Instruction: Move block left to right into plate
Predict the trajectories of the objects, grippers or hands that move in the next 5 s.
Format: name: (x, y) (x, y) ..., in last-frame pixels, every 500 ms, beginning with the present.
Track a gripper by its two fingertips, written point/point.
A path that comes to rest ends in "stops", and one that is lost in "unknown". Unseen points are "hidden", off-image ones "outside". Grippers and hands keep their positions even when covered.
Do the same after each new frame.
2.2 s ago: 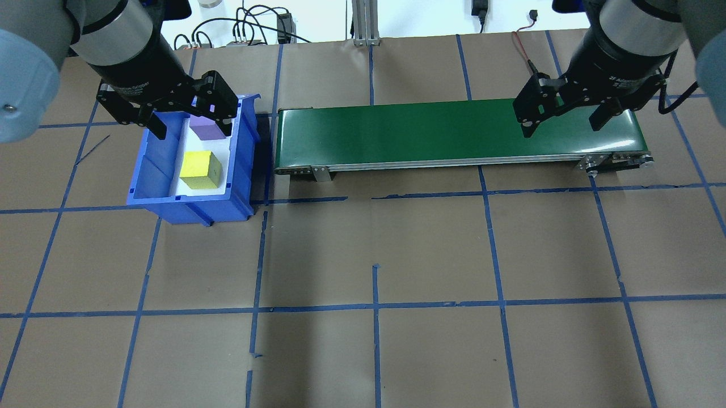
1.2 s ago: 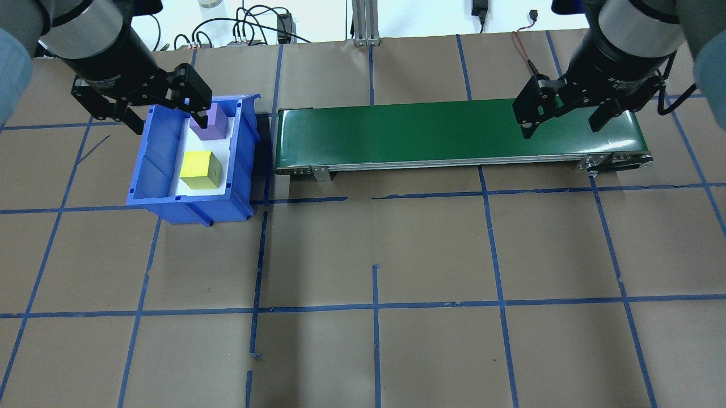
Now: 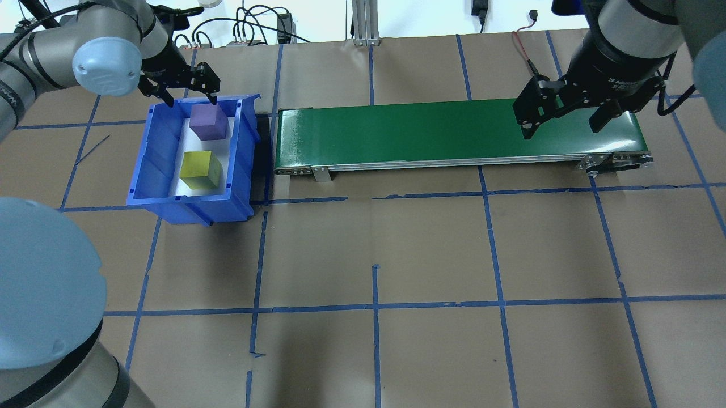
purple cube: (208, 121) (208, 121) (208, 121) (206, 118) (198, 108) (210, 93) (260, 103) (303, 125) (309, 129) (326, 128) (340, 127)
robot's left gripper: (174, 103)/(214, 101) (186, 108)/(223, 108) (195, 120)/(227, 120) (207, 125)/(224, 125) (196, 110)/(214, 110) (203, 89)/(224, 90) (268, 102)/(288, 101) (296, 127)/(321, 125) (290, 124)/(330, 122) (276, 100)/(321, 97) (212, 92)/(258, 87)

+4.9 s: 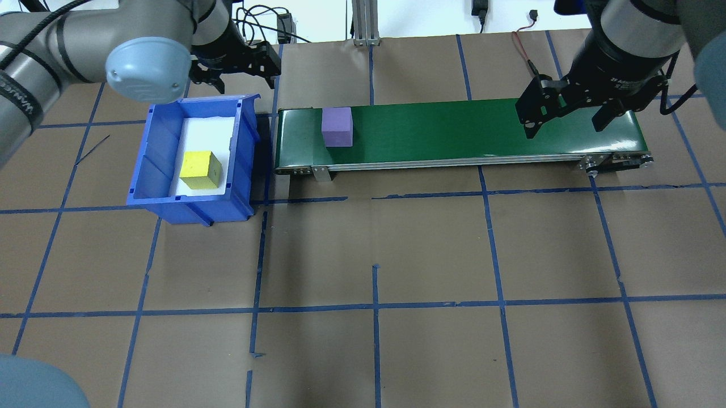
purple cube: (337, 127) (351, 126) (366, 126) (381, 125) (396, 124) (411, 123) (427, 122) (442, 122) (458, 122) (472, 120) (489, 118)
yellow cube: (201, 170) (201, 170) (201, 170) (201, 170) (201, 170) (200, 169) (191, 147) (197, 111) (261, 108) (302, 128) (316, 139)
robot's left gripper: (229, 90)/(275, 86) (175, 115)/(219, 113) (173, 148)/(215, 148) (181, 163)/(219, 163) (190, 166)/(225, 166) (201, 172)/(220, 172) (191, 148)/(211, 148) (194, 108)/(216, 108) (257, 99)/(279, 98) (295, 130)/(321, 129) (294, 136)/(334, 133)
robot's right gripper: (530, 133)/(594, 127) (530, 133)/(595, 127) (531, 133)/(594, 126) (529, 123)/(586, 119) (498, 108)/(545, 110) (480, 102)/(522, 108) (473, 101)/(513, 110) (472, 100)/(512, 110) (467, 100)/(506, 112) (466, 101)/(504, 113) (475, 115)/(490, 119)

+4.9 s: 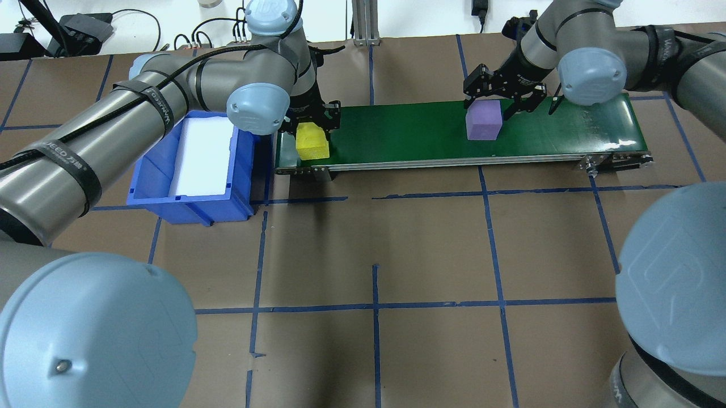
purple cube: (484, 119) (504, 114) (544, 94) (661, 124) hidden hidden hidden hidden hidden hidden hidden
yellow cube: (312, 139) (328, 136) (342, 136) (357, 135) (374, 134) (389, 133) (404, 132) (420, 131) (436, 130) (452, 130) (468, 129)
robot's left gripper: (294, 137)/(334, 135) (292, 120)/(334, 115) (275, 89)/(324, 80) (217, 92)/(275, 86) (165, 126)/(228, 127) (157, 130)/(220, 130) (161, 134)/(224, 134) stops
robot's right gripper: (469, 109)/(497, 118) (492, 110)/(505, 112) (533, 90)/(548, 87) (652, 111)/(668, 105) outside outside outside outside outside (685, 158)/outside (576, 131)/(622, 128)

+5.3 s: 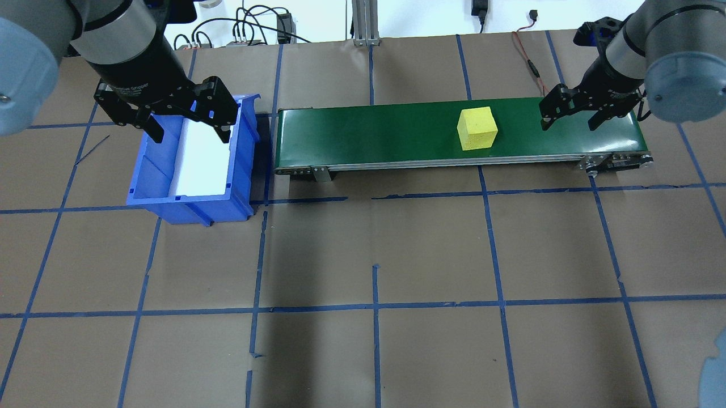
yellow cube: (478, 128) (492, 128) (508, 127) (523, 126) (542, 124) (573, 122) (698, 130) hidden hidden hidden hidden
robot's right gripper: (545, 127)/(590, 127) (518, 125)/(561, 126) (511, 118)/(552, 121) (508, 118)/(547, 121) (515, 134)/(534, 135) (555, 128)/(573, 124) (671, 137)/(694, 129) outside outside outside outside

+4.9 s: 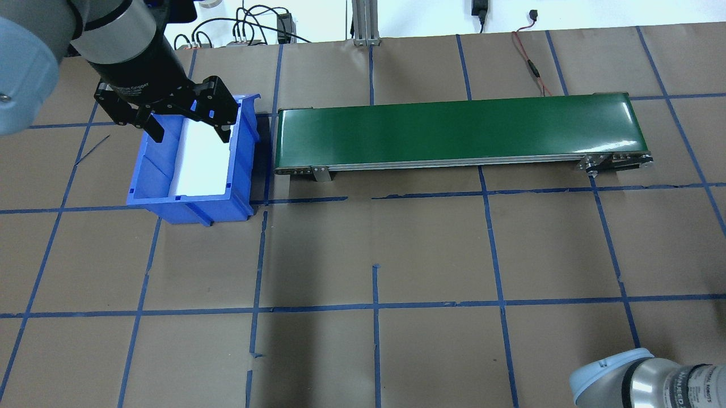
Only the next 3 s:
robot's right gripper: outside outside outside (708, 183)/outside (611, 153)/(680, 148) (517, 161)/(582, 156) (497, 162)/(560, 159)

